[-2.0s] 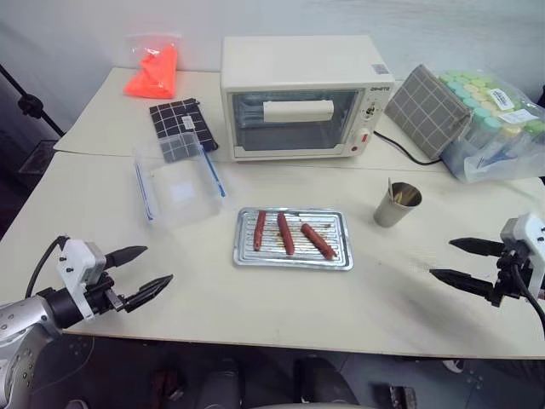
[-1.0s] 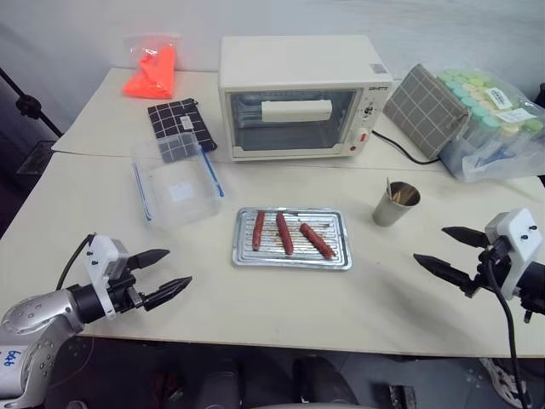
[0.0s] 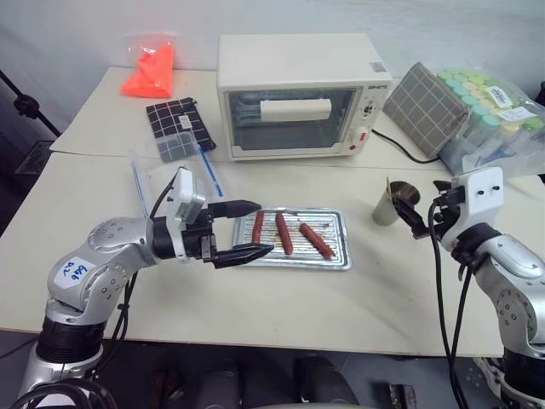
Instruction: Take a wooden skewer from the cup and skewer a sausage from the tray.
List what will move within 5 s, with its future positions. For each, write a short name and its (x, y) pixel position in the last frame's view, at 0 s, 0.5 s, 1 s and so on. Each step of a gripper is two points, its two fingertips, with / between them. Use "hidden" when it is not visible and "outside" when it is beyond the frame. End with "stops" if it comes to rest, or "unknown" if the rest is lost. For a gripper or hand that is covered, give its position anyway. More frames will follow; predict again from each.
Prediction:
wooden skewer: (391, 198) (391, 198) (391, 198) (391, 198) (391, 198) (391, 198) (391, 198) (402, 187) (397, 174) (351, 177) (339, 181)
left gripper: (261, 206)/(274, 247) (259, 204)/(272, 244) (262, 199)/(276, 240) (265, 198)/(278, 240) (266, 195)/(279, 236) (268, 190)/(281, 231) (268, 188)/(281, 229) (274, 189)/(286, 230) (288, 179)/(301, 222) (306, 177)/(316, 223) (315, 175)/(323, 216)
right gripper: (433, 181)/(392, 195) (441, 185)/(399, 199) (443, 191)/(400, 204) (446, 187)/(403, 202) (444, 182)/(407, 195) (419, 184)/(398, 193) (400, 182)/(393, 187) (417, 163)/(414, 167) (423, 139)/(418, 142) (383, 146)/(379, 149) (372, 150)/(368, 153)

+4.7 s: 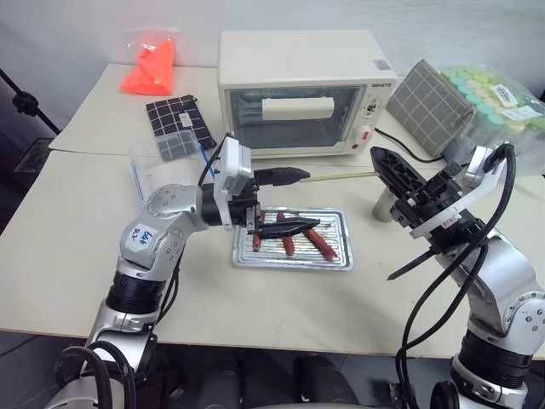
wooden skewer: (341, 177) (338, 183) (335, 189) (334, 182) (335, 170) (292, 176) (257, 189) (254, 188) (254, 190) (253, 194) (259, 228)
red sausage: (318, 241) (318, 241) (318, 241) (318, 241) (318, 241) (318, 241) (318, 241) (315, 241) (318, 239) (328, 237) (354, 252)
left gripper: (311, 175)/(320, 222) (319, 175)/(325, 213) (326, 175)/(329, 204) (322, 176)/(323, 193) (310, 170)/(311, 180) (261, 180)/(262, 187) (232, 193)/(235, 200) (232, 191)/(235, 198) (234, 192)/(236, 199) (234, 195)/(235, 201) (236, 223)/(236, 230)
right gripper: (375, 147)/(370, 149) (371, 152)/(367, 155) (367, 157)/(363, 161) (368, 163)/(364, 165) (372, 170)/(365, 171) (367, 201)/(348, 216) (342, 224)/(319, 247) (324, 236)/(309, 251) (323, 237)/(314, 249) (331, 234)/(324, 244) (358, 246)/(352, 259)

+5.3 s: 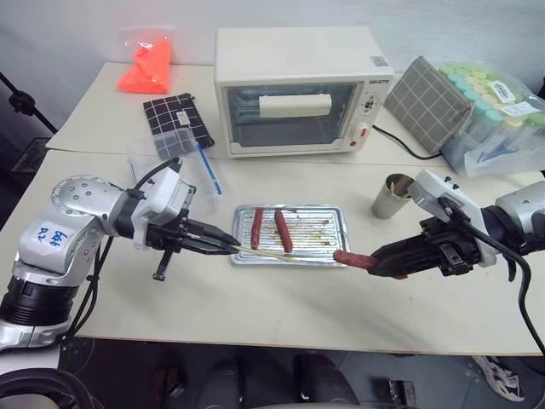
wooden skewer: (266, 254) (291, 250) (295, 249) (291, 250) (288, 250) (296, 248) (312, 246) (313, 246) (308, 248) (309, 247) (257, 200)
red sausage: (370, 264) (366, 271) (364, 269) (364, 268) (364, 273) (360, 268) (351, 262) (348, 260) (345, 261) (344, 258) (281, 199)
left gripper: (241, 244)/(238, 251) (267, 238)/(265, 245) (271, 238)/(269, 245) (266, 238)/(264, 245) (262, 237)/(261, 245) (272, 236)/(269, 244) (289, 234)/(286, 242) (290, 235)/(287, 242) (285, 238)/(283, 245) (287, 237)/(285, 245) (238, 201)/(238, 207)
right gripper: (371, 256)/(367, 272) (367, 262)/(364, 278) (365, 261)/(362, 277) (365, 260)/(362, 276) (365, 264)/(362, 280) (362, 260)/(358, 276) (353, 254)/(349, 271) (351, 252)/(346, 268) (347, 253)/(343, 270) (343, 244)/(343, 265) (347, 204)/(342, 233)

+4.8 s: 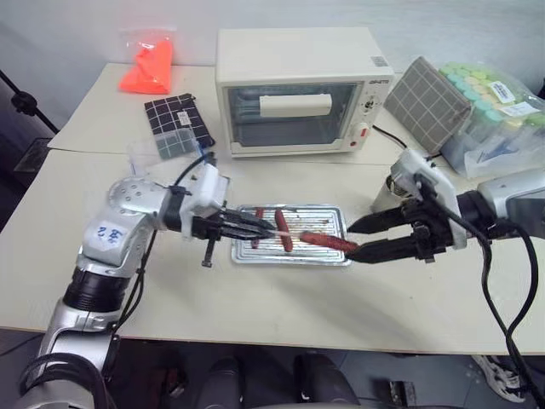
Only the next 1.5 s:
wooden skewer: (300, 236) (193, 147) (188, 171) (193, 186)
red sausage: (330, 243) (206, 134) (195, 159) (195, 173)
left gripper: (277, 228)/(275, 236) (179, 161)/(182, 164) (173, 165)/(178, 167) (158, 171)/(175, 167)
right gripper: (347, 230)/(345, 256) (347, 166)/(337, 198) (349, 156)/(334, 193) (351, 153)/(332, 191)

